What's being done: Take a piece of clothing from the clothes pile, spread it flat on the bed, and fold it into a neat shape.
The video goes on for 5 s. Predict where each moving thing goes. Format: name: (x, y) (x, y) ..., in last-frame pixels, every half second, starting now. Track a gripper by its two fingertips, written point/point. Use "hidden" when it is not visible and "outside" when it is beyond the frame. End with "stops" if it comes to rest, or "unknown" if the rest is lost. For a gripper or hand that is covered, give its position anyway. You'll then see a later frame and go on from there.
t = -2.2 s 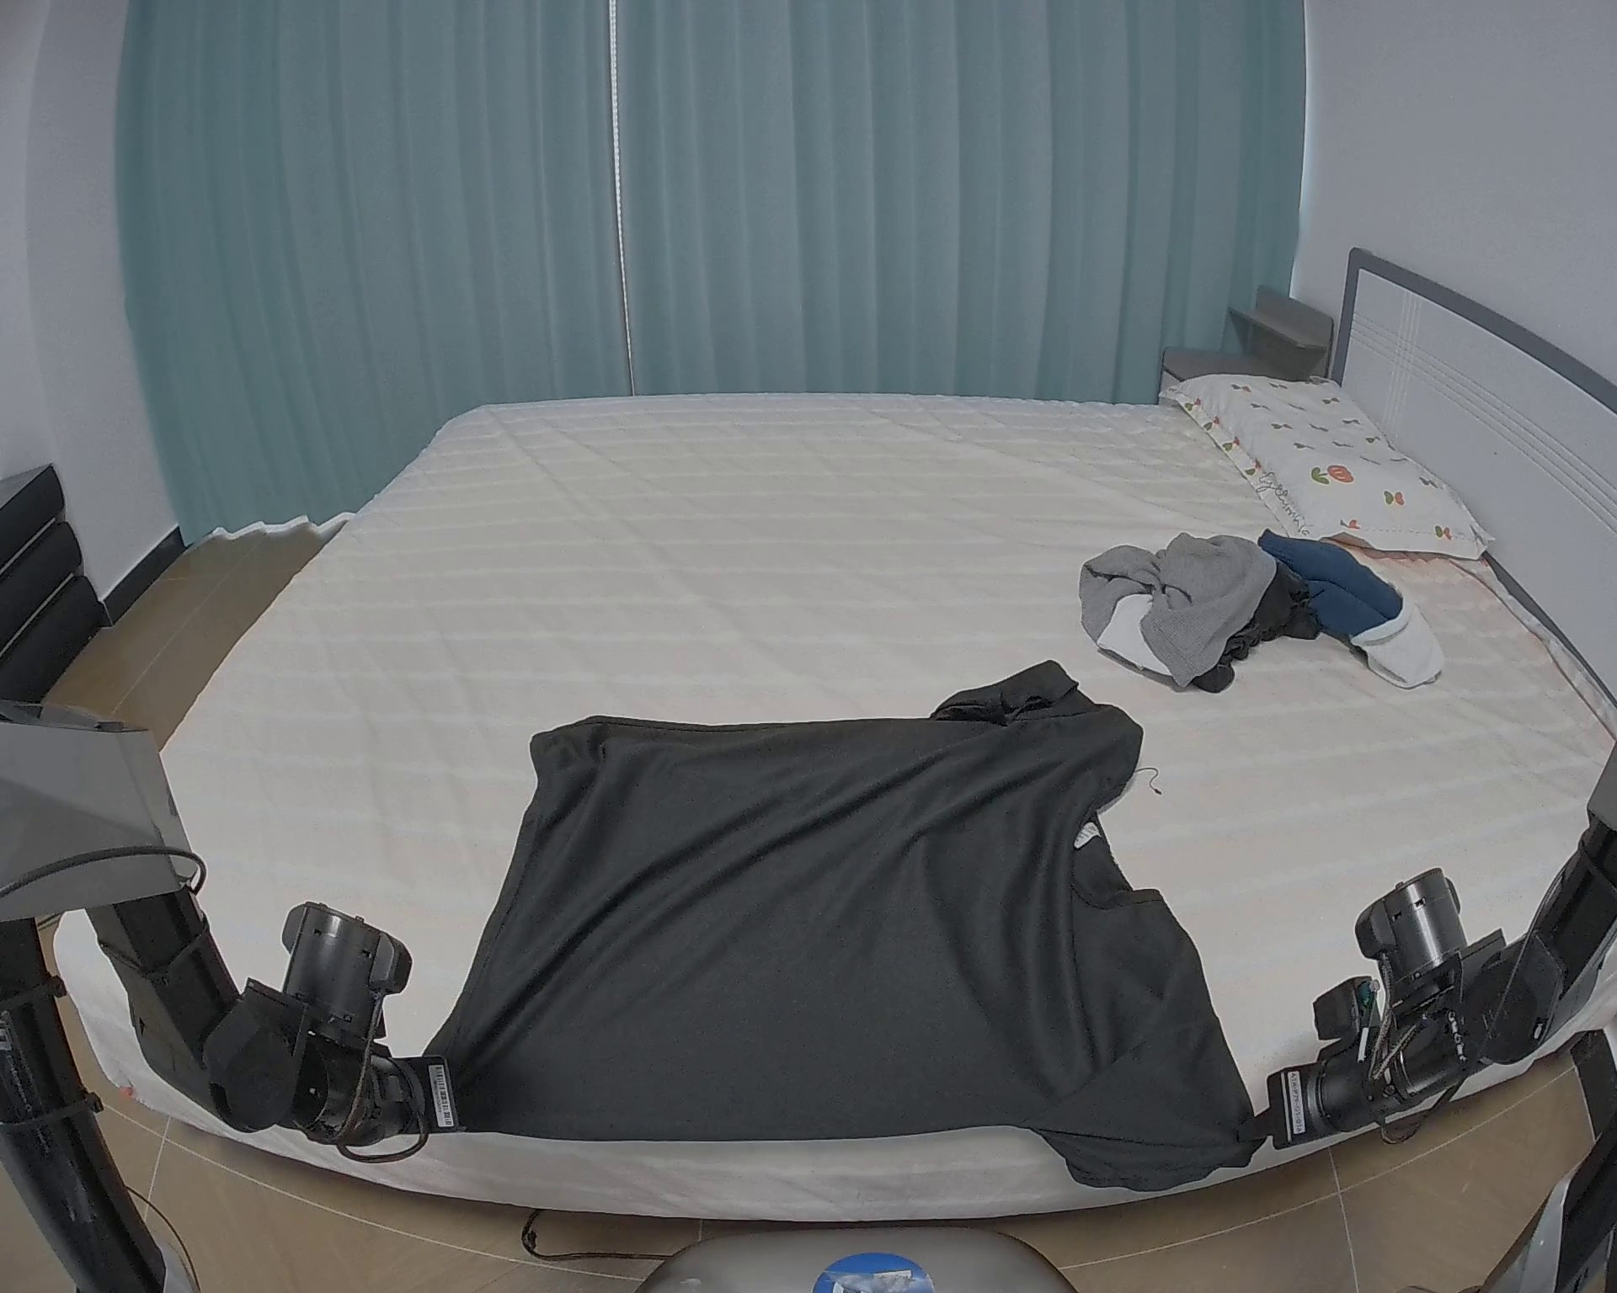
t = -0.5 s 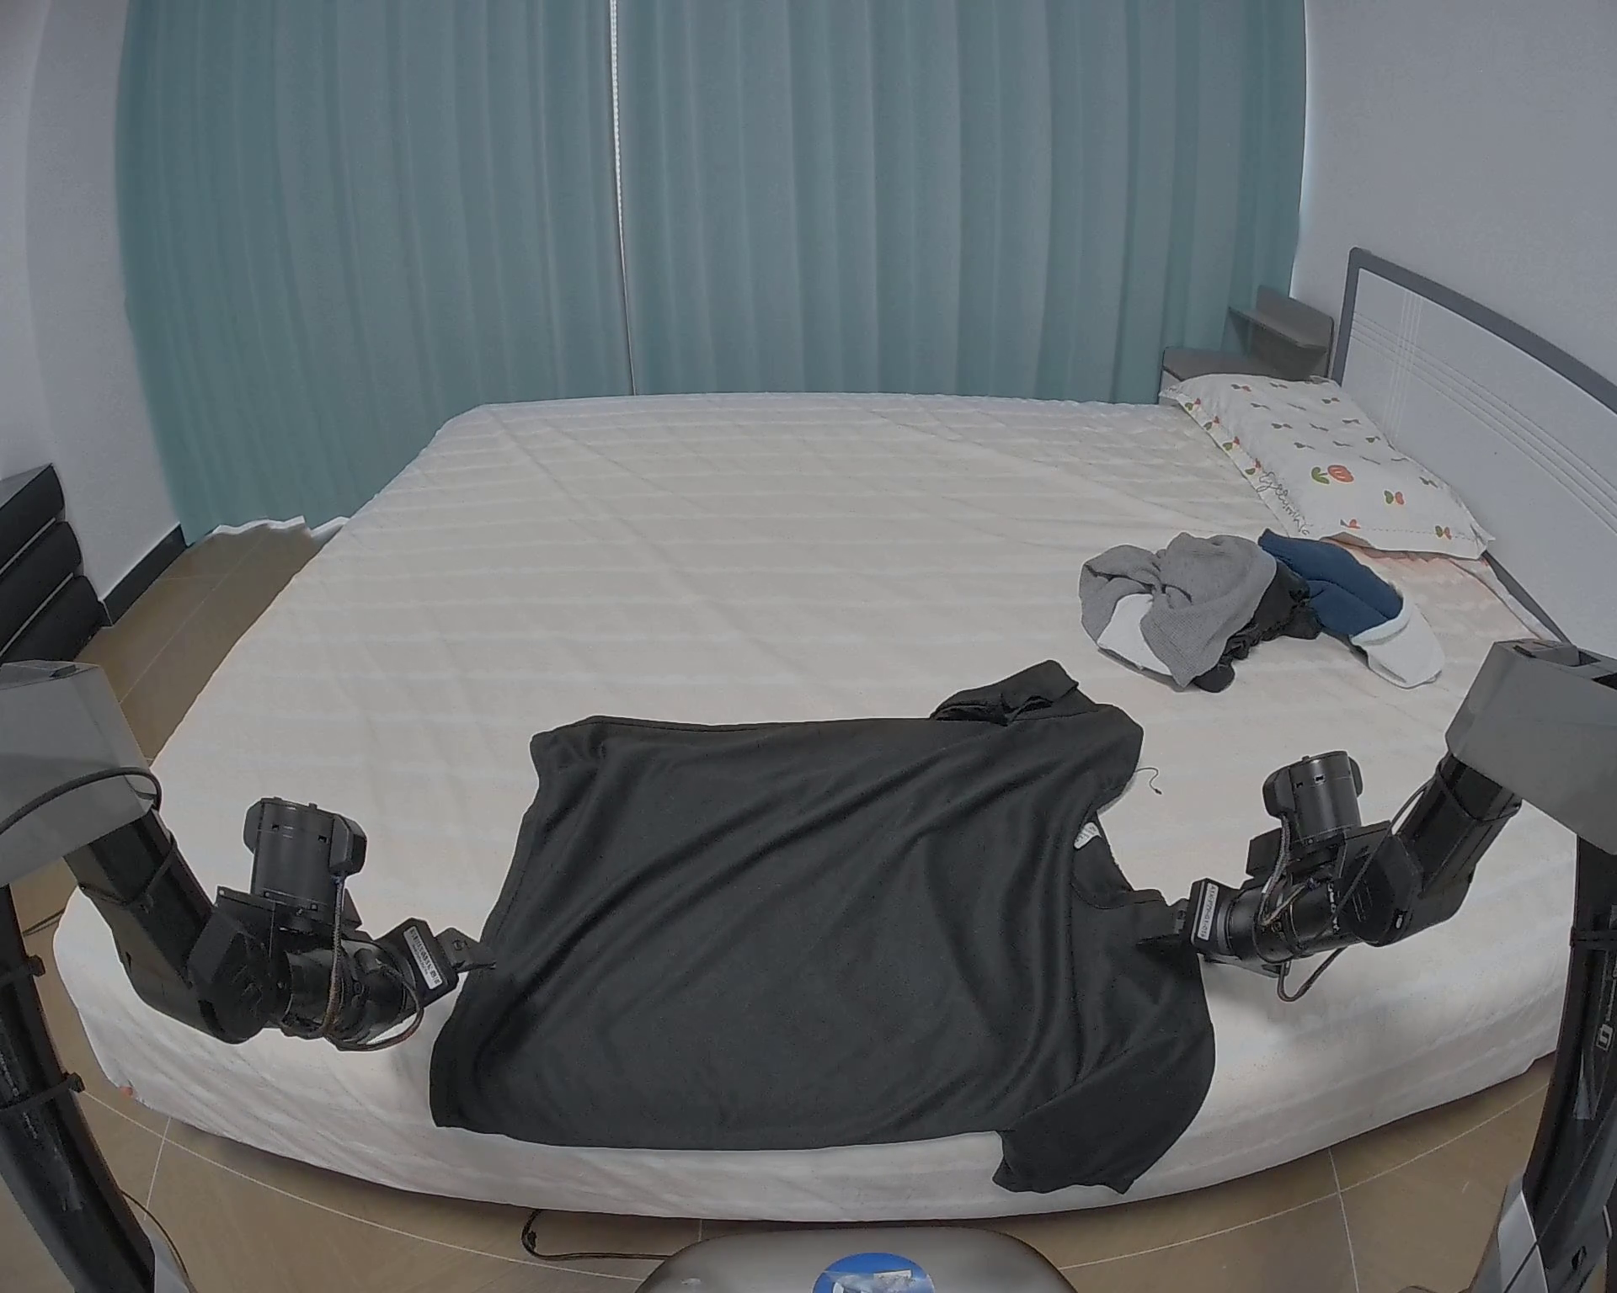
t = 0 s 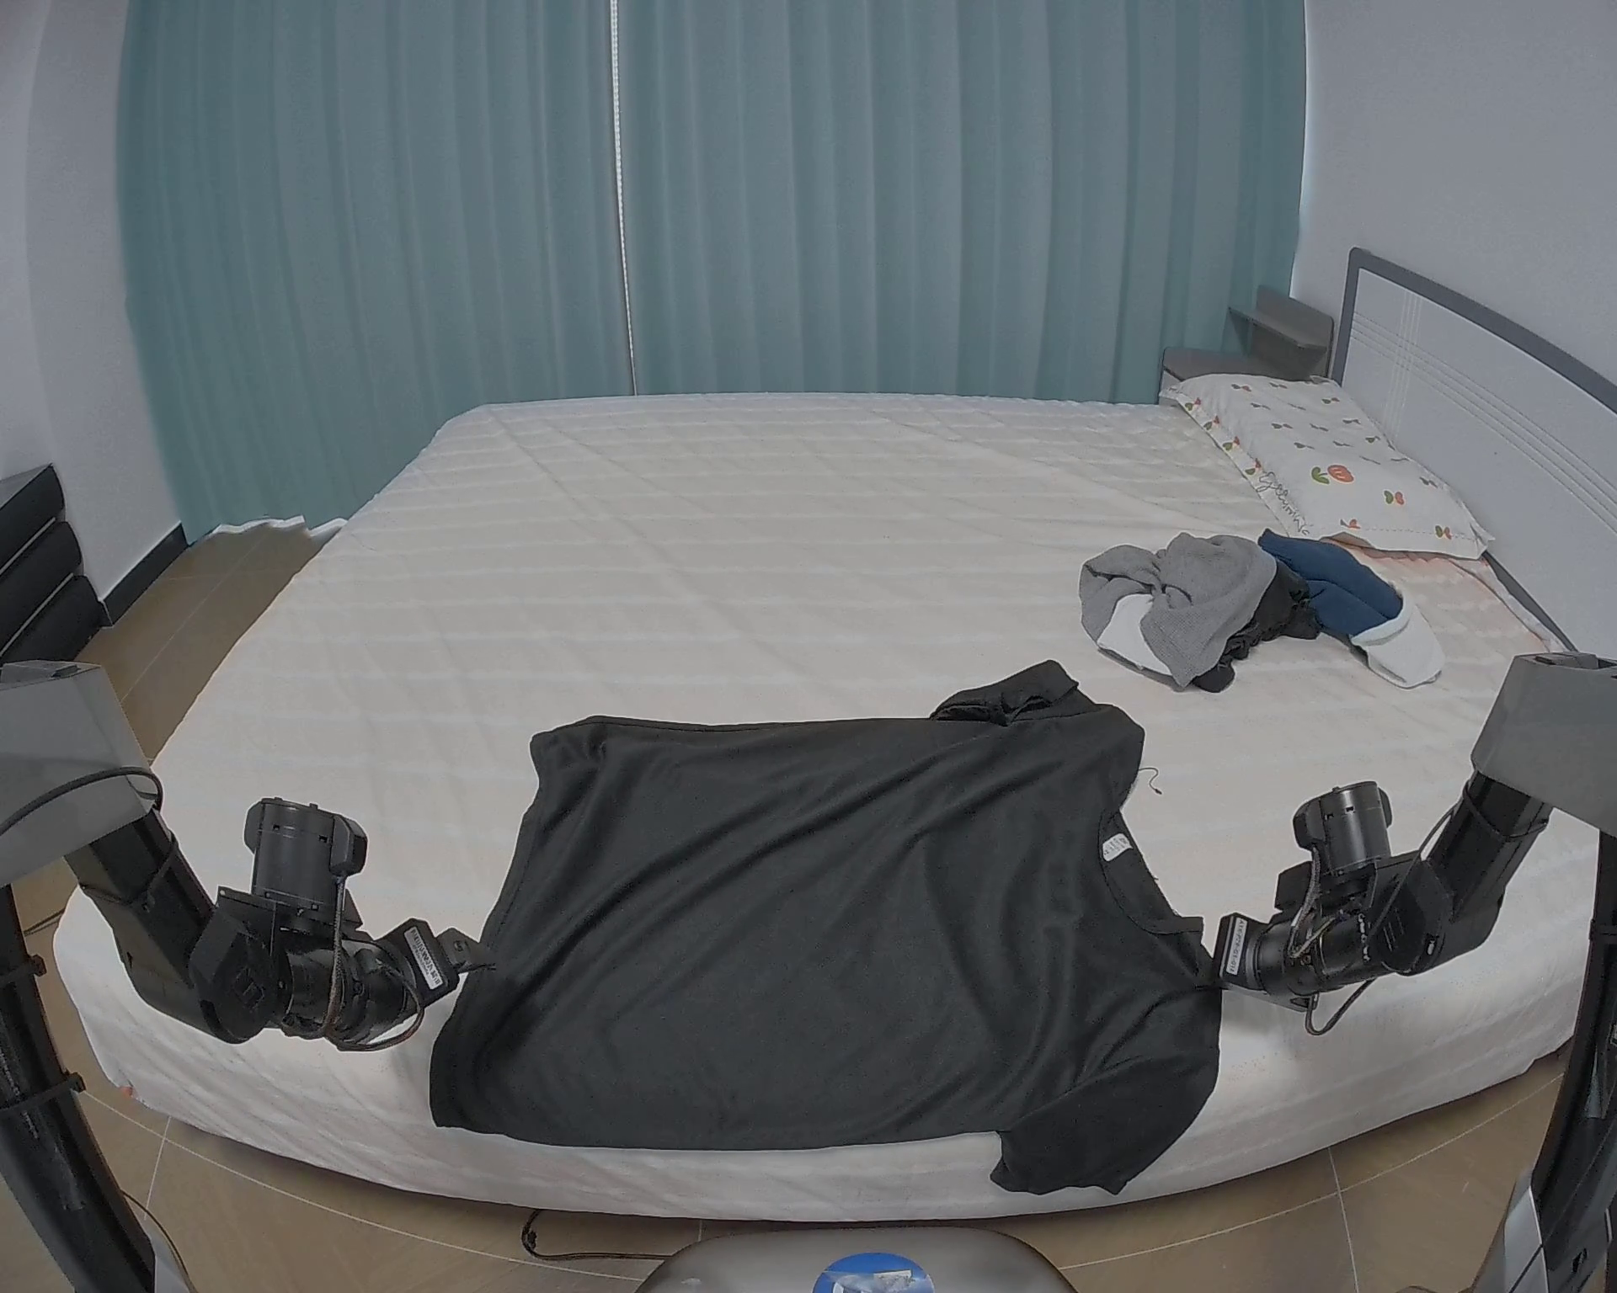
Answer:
dark gray T-shirt: (841, 929) (854, 929) (859, 929) (864, 929) (869, 929) (878, 942) (887, 955) stops
robot's left gripper: (399, 1016)/(489, 962) (400, 1015)/(489, 961) (402, 1005)/(488, 945) (408, 976)/(489, 908) (420, 963)/(490, 883) (426, 963)/(492, 880) (435, 950)/(498, 863) (453, 876)/(512, 789) (515, 775)/(569, 696) (549, 805)/(608, 736) (568, 758)/(571, 754)
robot's right gripper: (1205, 969)/(1209, 971) (1246, 988)/(1251, 989) (1271, 983)/(1275, 985) (1237, 952)/(1312, 994) (1254, 960)/(1325, 1021) (1234, 971)/(1304, 1030) (1222, 990)/(1295, 1047) (1218, 997)/(1291, 1053) stops

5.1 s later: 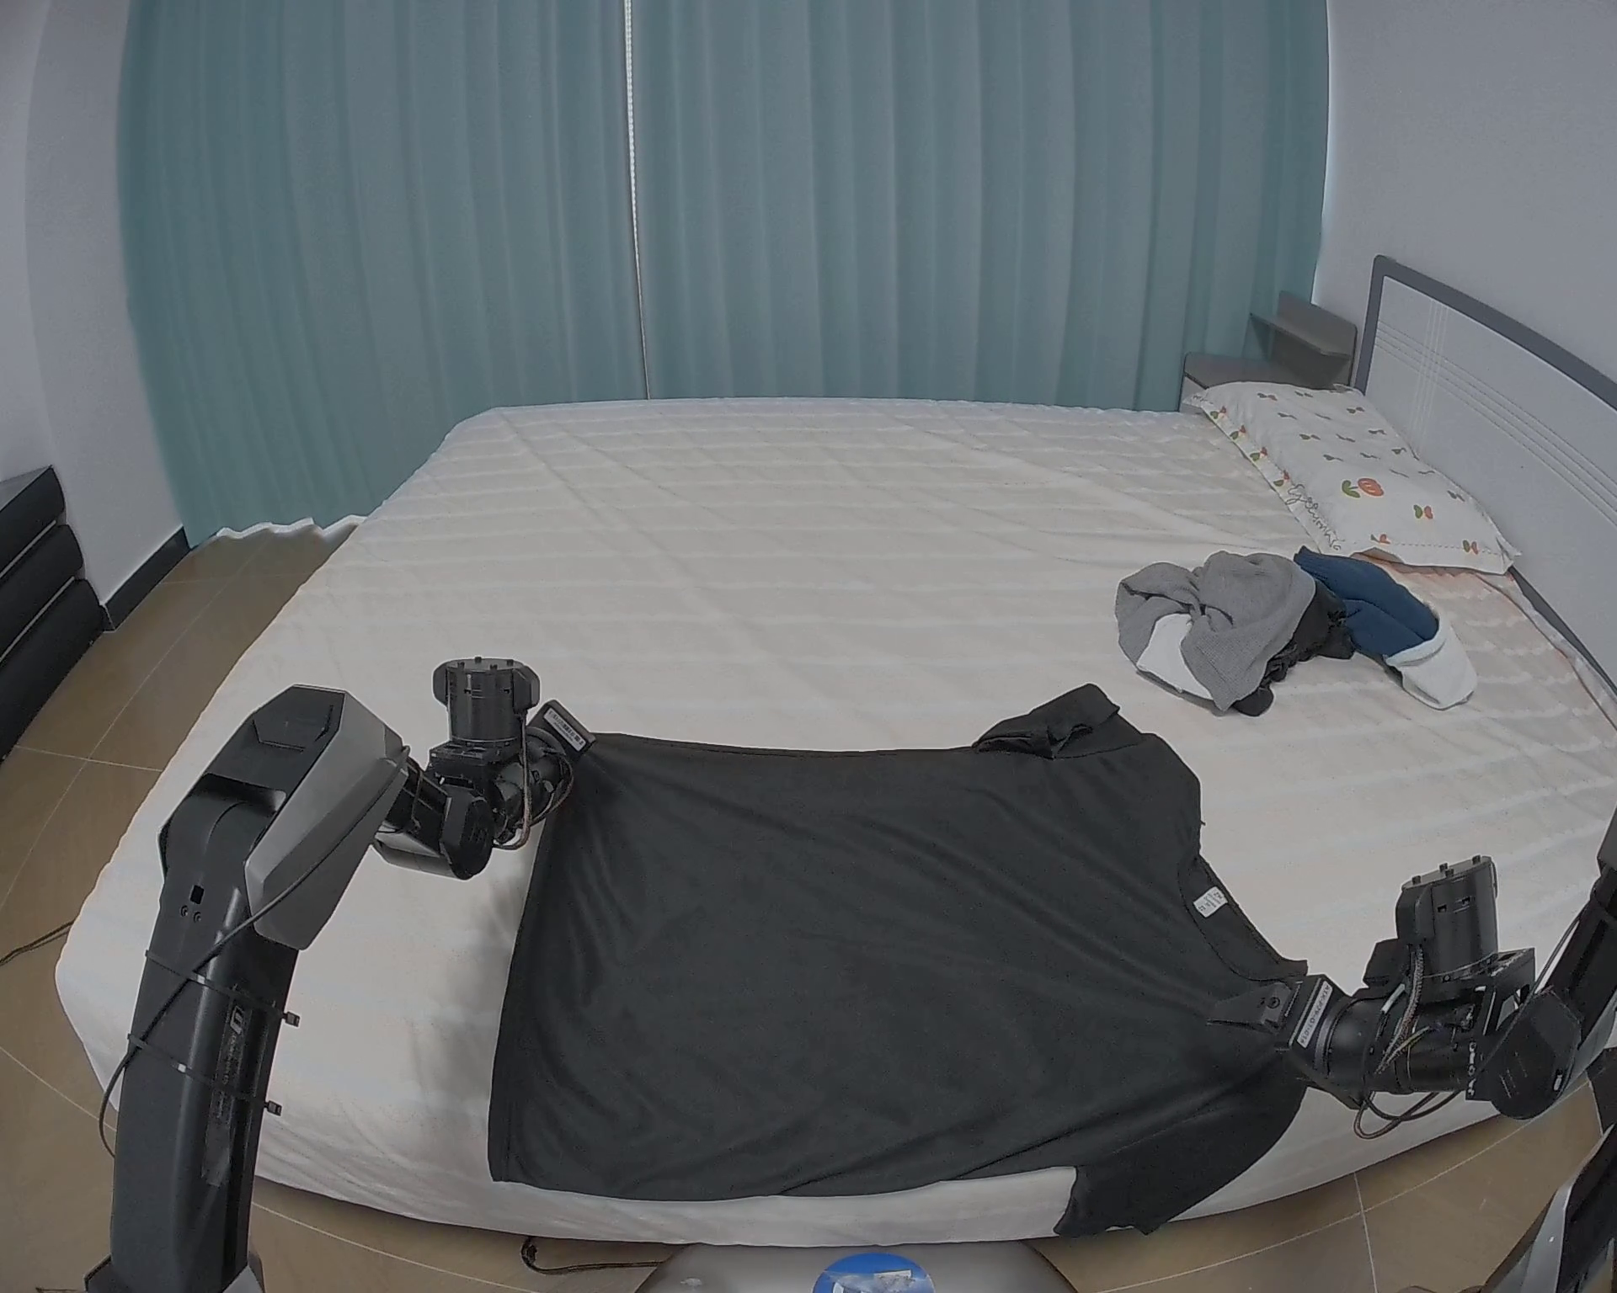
dark gray T-shirt: (889, 965) (882, 960) (880, 963) (879, 965) (879, 958) (877, 943) stops
robot's left gripper: (563, 745)/(567, 741) (547, 734)/(550, 730) (541, 739)/(544, 736) (528, 754)/(544, 736) (488, 780)/(540, 704) (473, 859)/(526, 772) (446, 1020)/(526, 967) (467, 1086)/(561, 1055) (481, 1091)/(555, 1070) (485, 1098)/(490, 1098) (459, 1120)/(464, 1120)

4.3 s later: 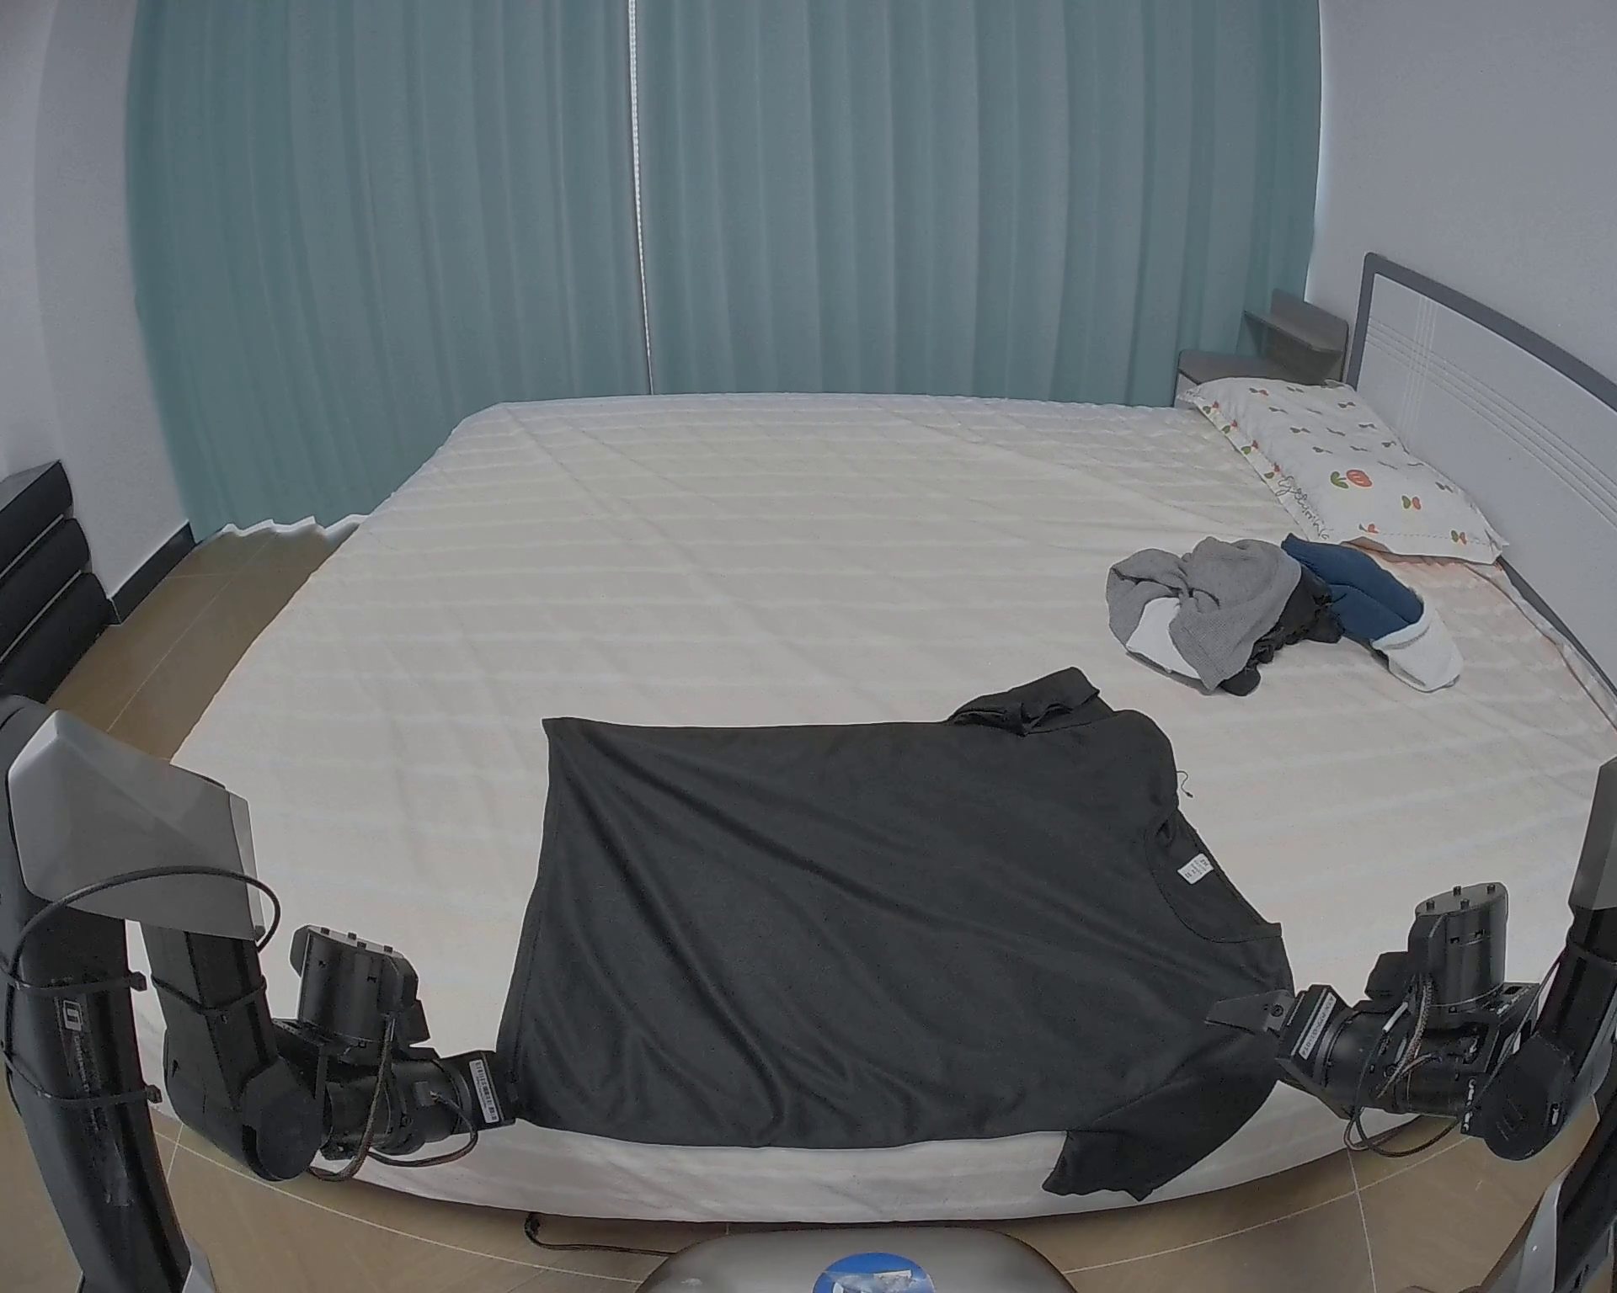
dark gray T-shirt: (877, 932) (873, 934) (868, 937) (864, 939) (873, 940) (881, 941) (889, 942) (901, 974) (912, 1006) stops
robot's left gripper: (507, 1093)/(513, 1092) (462, 1108)/(468, 1108) (453, 1129)/(459, 1129) (450, 1144)/(456, 1144) (405, 1130)/(506, 1135) (408, 1045)/(510, 1021) (423, 1030)/(508, 974) (431, 1050)/(505, 979) (448, 1056)/(518, 981) stops
robot's right gripper: (1218, 1002)/(1281, 1060) (1217, 1003)/(1281, 1061) (1214, 1012)/(1279, 1069) (1212, 1017)/(1278, 1073) (1210, 1019)/(1277, 1075) (1207, 980)/(1271, 1037) (1187, 887)/(1253, 947) (1137, 778)/(1208, 846) (1069, 707)/(1140, 773) (1002, 744)/(1075, 802) (1007, 725)/(1077, 782)

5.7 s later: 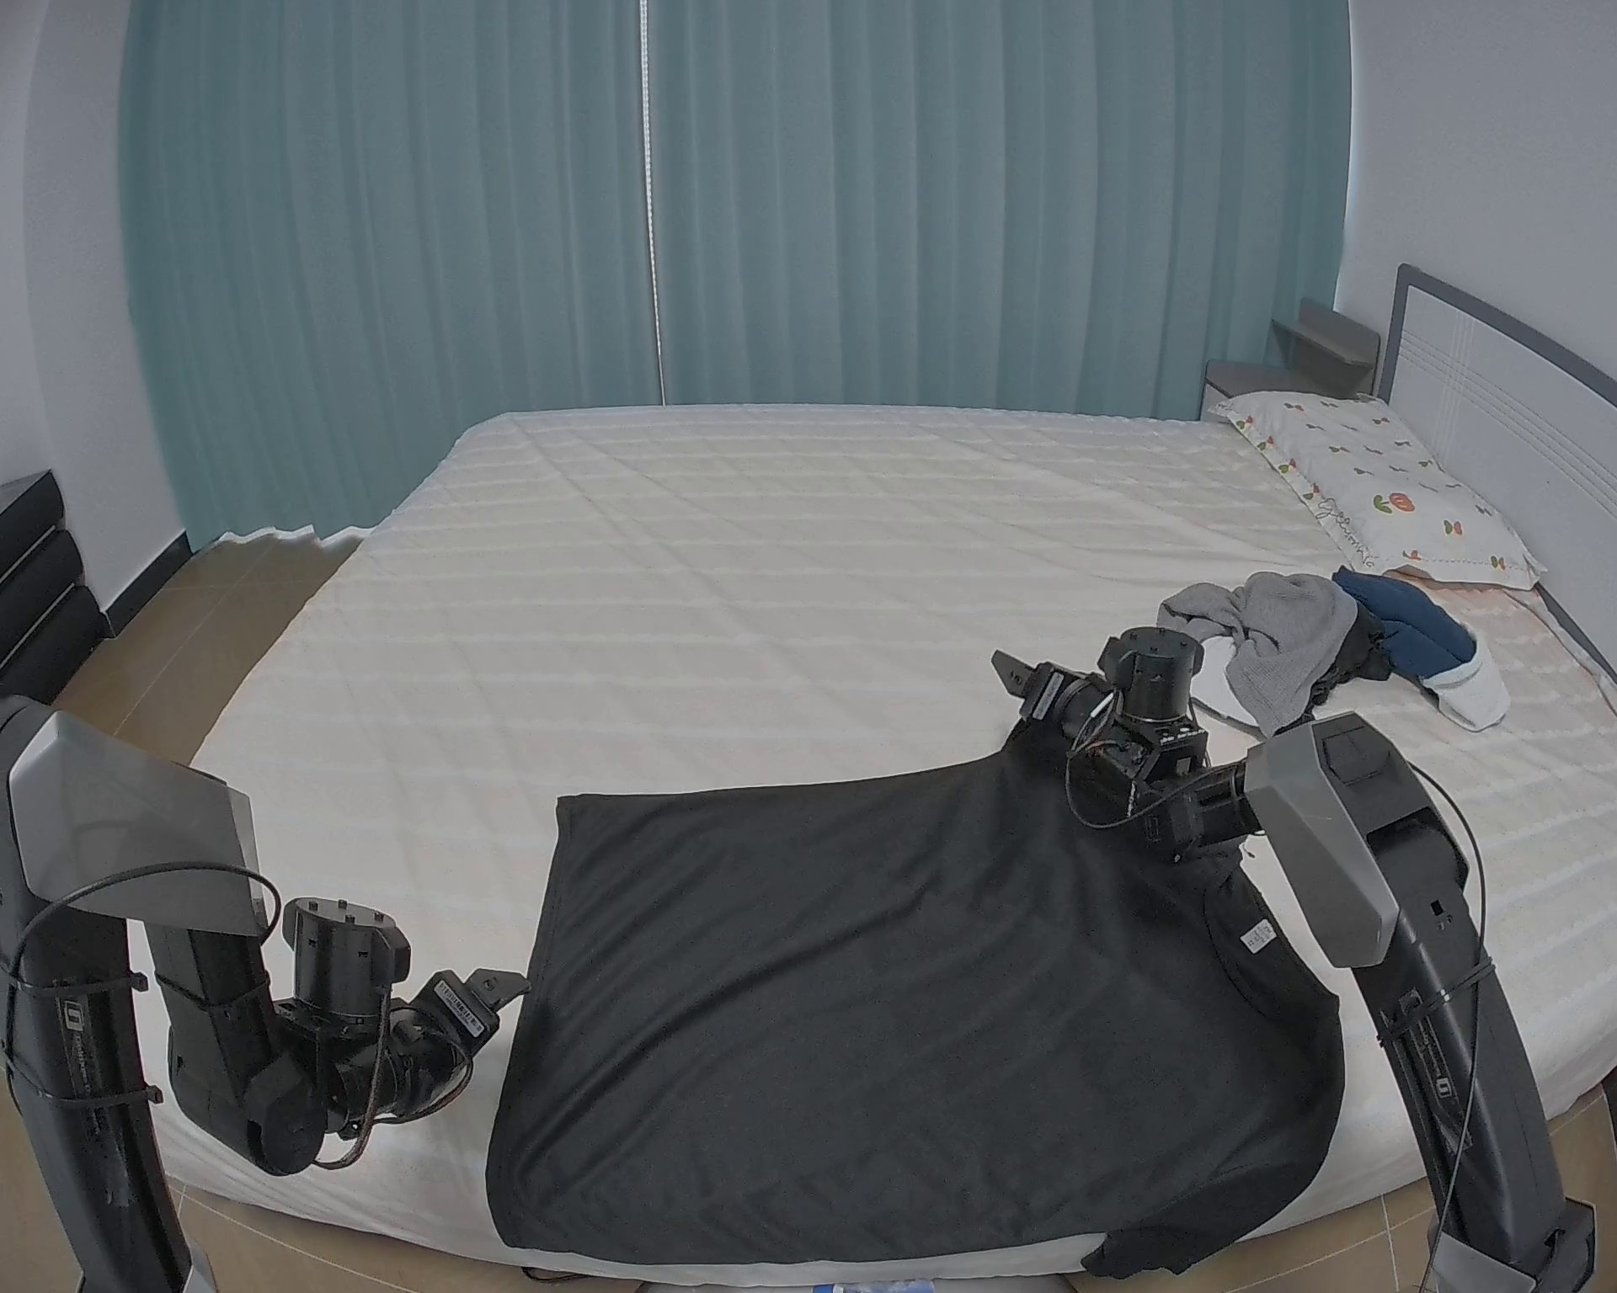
dark gray T-shirt: (917, 1005) (917, 1005) (917, 1005) (917, 1005) (917, 1005) (917, 1005) (917, 993) (916, 969) (915, 942) (874, 941) (863, 939)
robot's left gripper: (454, 1060)/(522, 986) (455, 1062)/(524, 988) (455, 1062)/(524, 988) (455, 1063)/(523, 989) (454, 1061)/(521, 987) (457, 1076)/(522, 1003) (463, 1102)/(529, 1033) (463, 1106)/(530, 1037) (463, 1105)/(530, 1036) (461, 1104)/(528, 1035) (415, 1088)/(483, 1035)
robot's right gripper: (1003, 649)/(1078, 679) (1025, 690)/(1098, 719) (1097, 636)/(1166, 675) (1128, 662)/(1194, 707) (1143, 748)/(1213, 800) (1192, 879)/(1263, 931) (1196, 984)/(1262, 1040) (1161, 1014)/(1233, 1069) stops

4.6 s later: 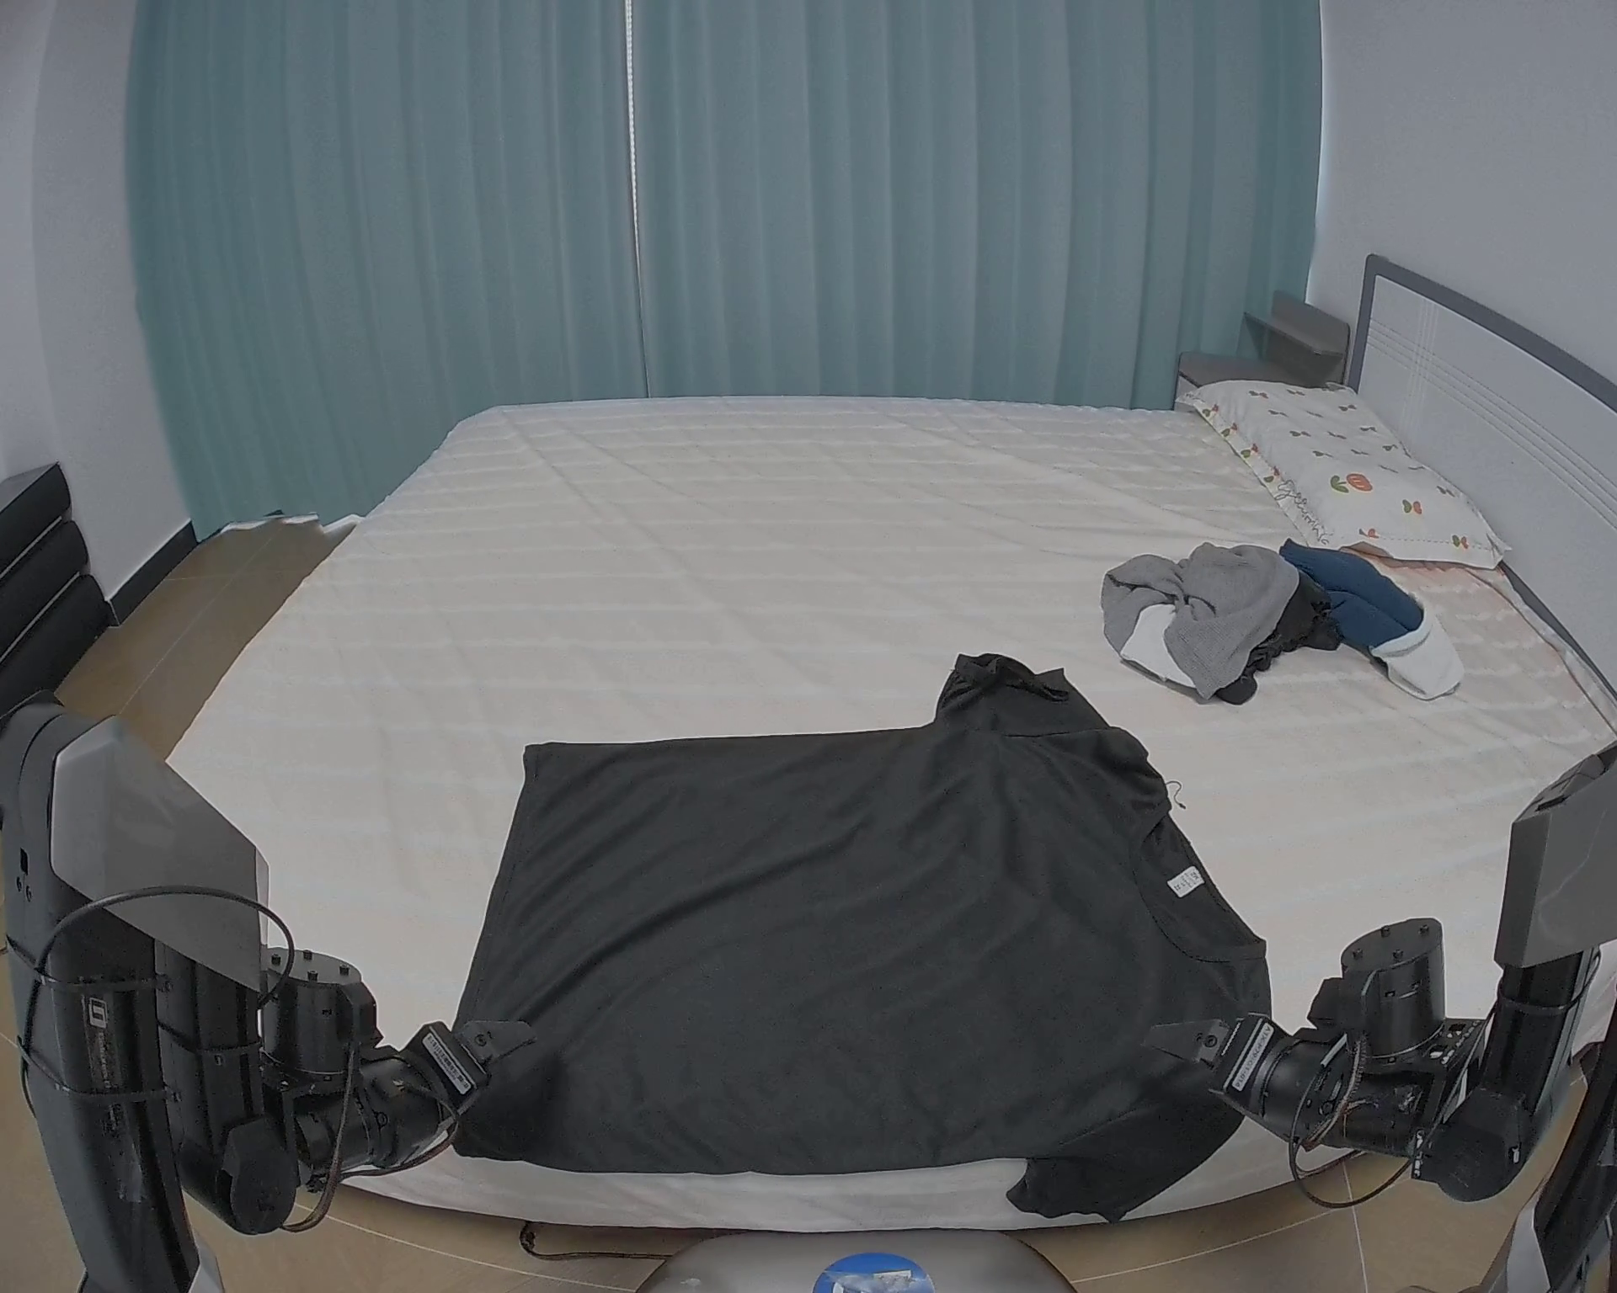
dark gray T-shirt: (864, 942) (862, 938) (861, 934) (859, 929) (854, 884) stops
robot's left gripper: (455, 1101)/(523, 1032) (421, 1112)/(490, 1065) (394, 1118)/(464, 1086) (389, 1127)/(458, 1085) (382, 1065)/(449, 1011) (417, 1001)/(502, 969) (442, 1058)/(533, 1044) (458, 1041)/(547, 1028) (454, 1042)/(543, 1031) (463, 1044)/(550, 1036) (493, 1050)/(497, 1049)

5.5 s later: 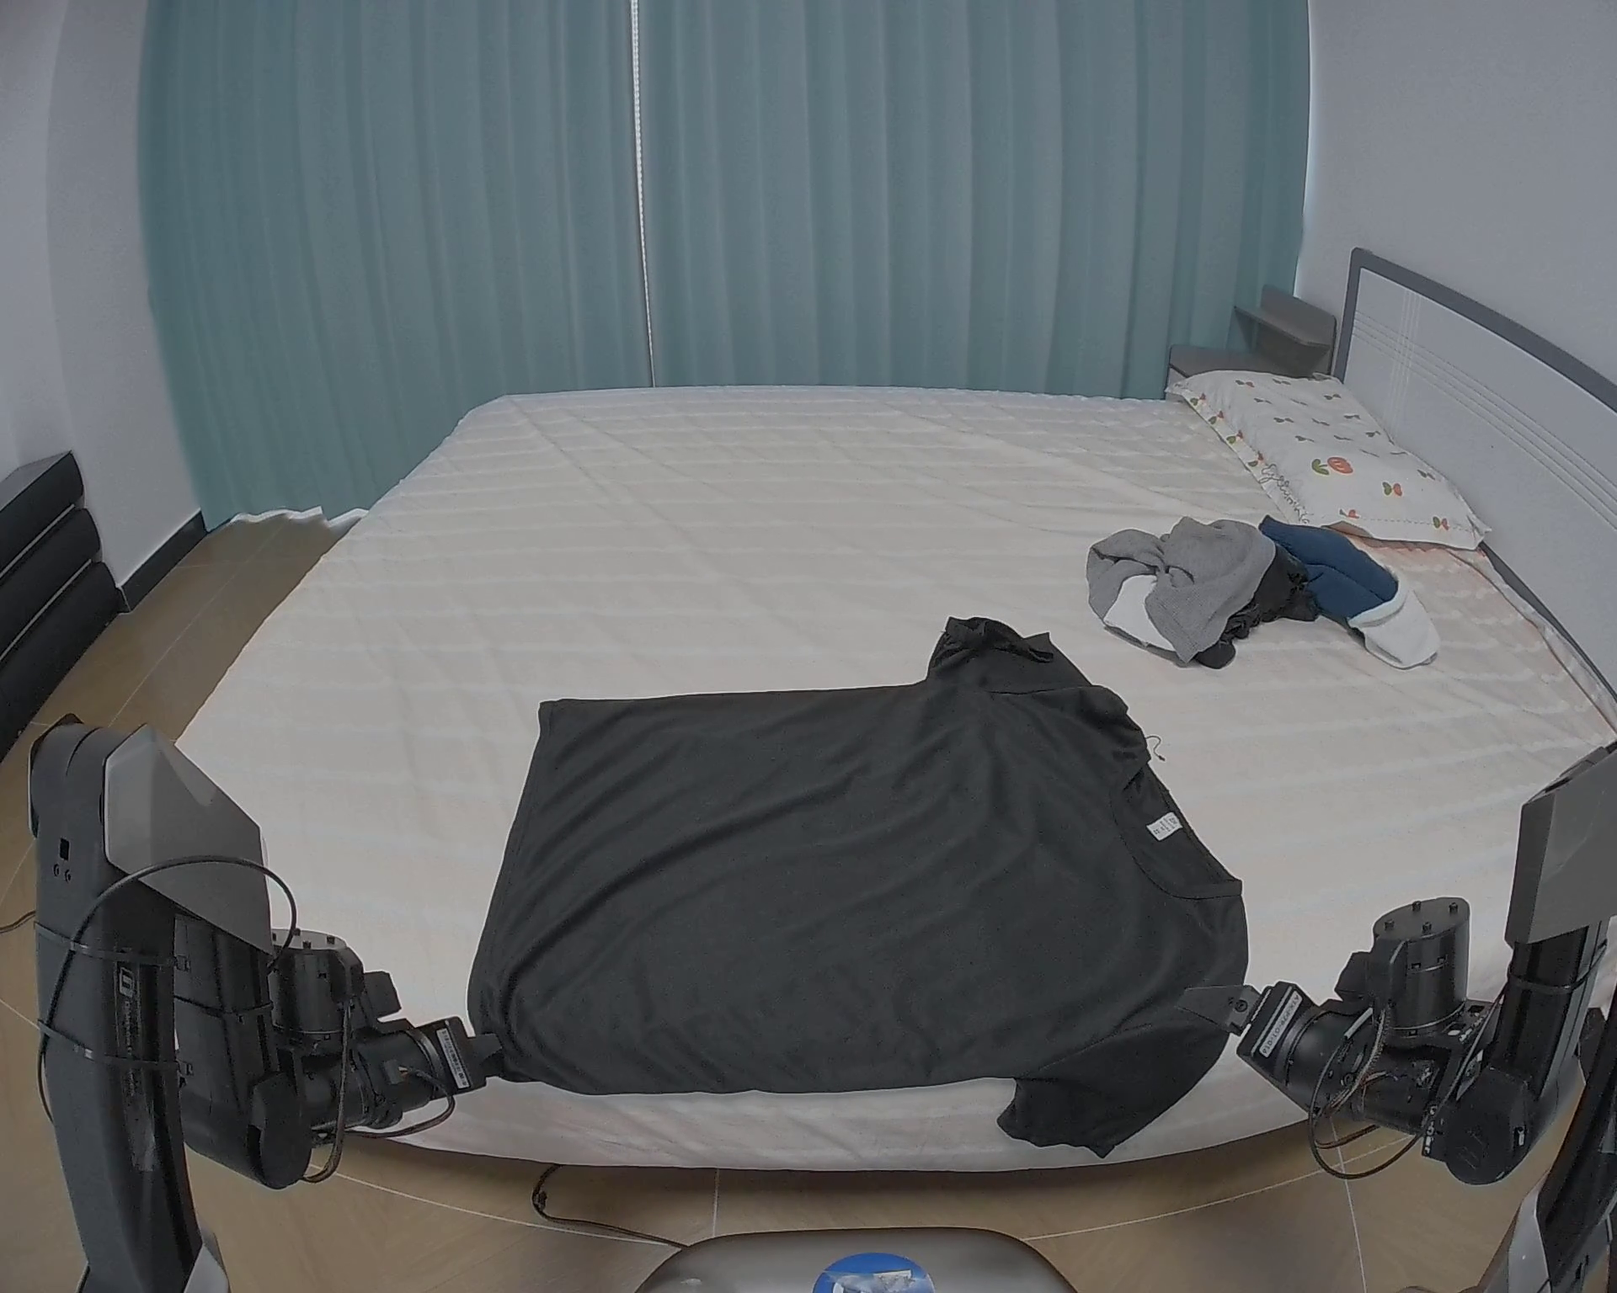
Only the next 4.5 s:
robot's right gripper: (1190, 988)/(1257, 1046) (1210, 961)/(1282, 1001) (1186, 927)/(1255, 966) (1237, 911)/(1240, 914) (1230, 848)/(1233, 850) (1204, 814)/(1208, 816) (1170, 797)/(1240, 831) (1177, 911)/(1238, 930) (1159, 962)/(1222, 969) (1147, 970)/(1199, 974)

